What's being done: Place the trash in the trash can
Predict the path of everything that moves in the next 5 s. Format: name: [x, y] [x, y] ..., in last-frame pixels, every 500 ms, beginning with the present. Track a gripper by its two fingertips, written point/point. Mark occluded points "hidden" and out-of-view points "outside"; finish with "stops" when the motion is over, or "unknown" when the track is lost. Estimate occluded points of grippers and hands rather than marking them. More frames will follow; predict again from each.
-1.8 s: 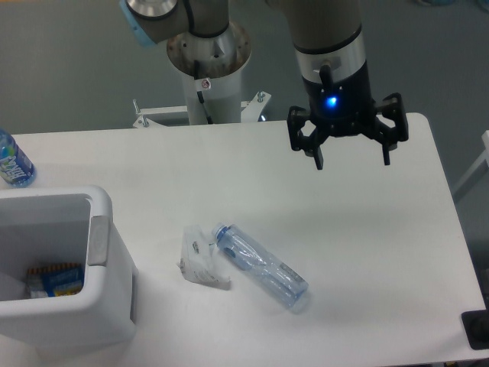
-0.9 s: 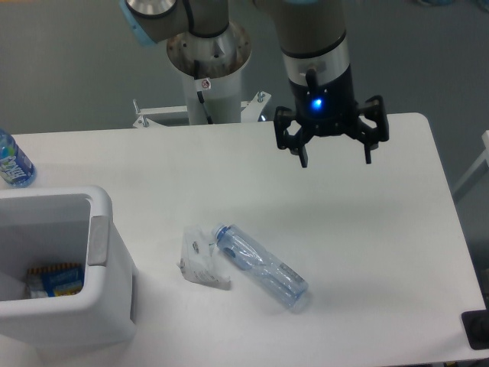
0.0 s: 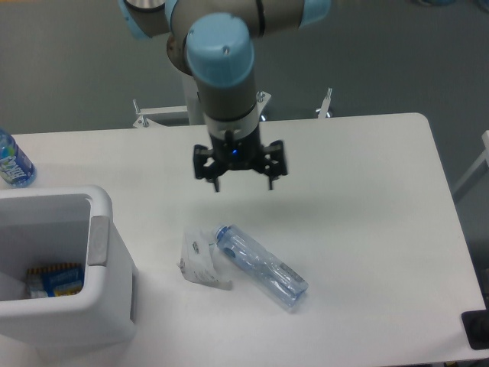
white plastic wrapper: [201, 262] [201, 262] [201, 262] [201, 262] [198, 262] [206, 275] [216, 279] [157, 273] [64, 266] [43, 268] [58, 273]
gripper: [266, 185]/[217, 187] [237, 208]/[192, 206] [230, 227]/[187, 224] [222, 237]/[189, 236] [204, 236]/[204, 236] [201, 243]/[201, 243] [228, 242]/[228, 242] [178, 216]/[178, 216] [60, 215]/[60, 215] [44, 214]/[12, 205] [103, 221]/[33, 204]

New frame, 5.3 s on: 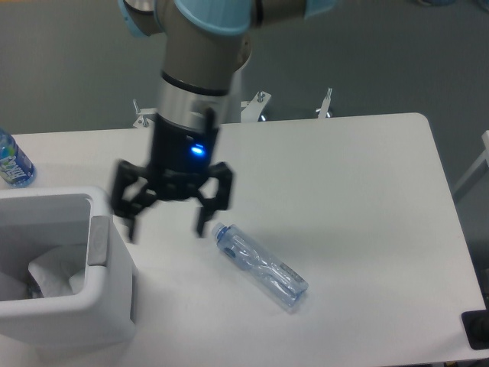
clear plastic bottle: [262, 267] [262, 267] [262, 267] [262, 267] [262, 267] [263, 265] [264, 260] [264, 257] [265, 256] [275, 259] [293, 268]
gripper: [185, 233]/[122, 234] [276, 255]/[229, 278] [304, 277]/[265, 301] [317, 271]/[284, 296] [318, 276]/[285, 302] [313, 280]/[281, 306] [306, 283]/[284, 300] [304, 282]/[284, 298] [306, 282]/[286, 297] [309, 284]/[290, 298] [335, 296]/[312, 311]

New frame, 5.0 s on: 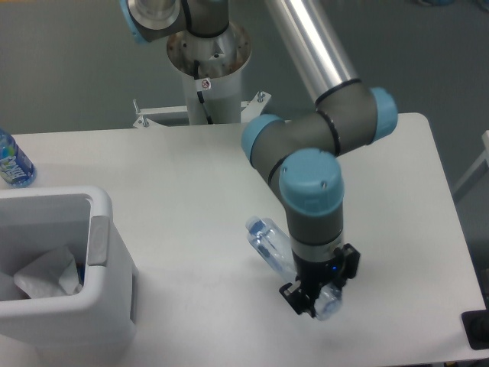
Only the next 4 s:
clear plastic bottle: [293, 268] [292, 270] [232, 259] [155, 248] [84, 253] [51, 259] [35, 261] stops
gripper: [335, 296]/[312, 311] [352, 294]/[324, 311] [286, 276]/[249, 287] [195, 262]/[152, 270] [114, 269]/[66, 274] [85, 291]/[14, 297] [94, 279]/[8, 283] [241, 249]/[167, 268] [328, 195]/[264, 204]

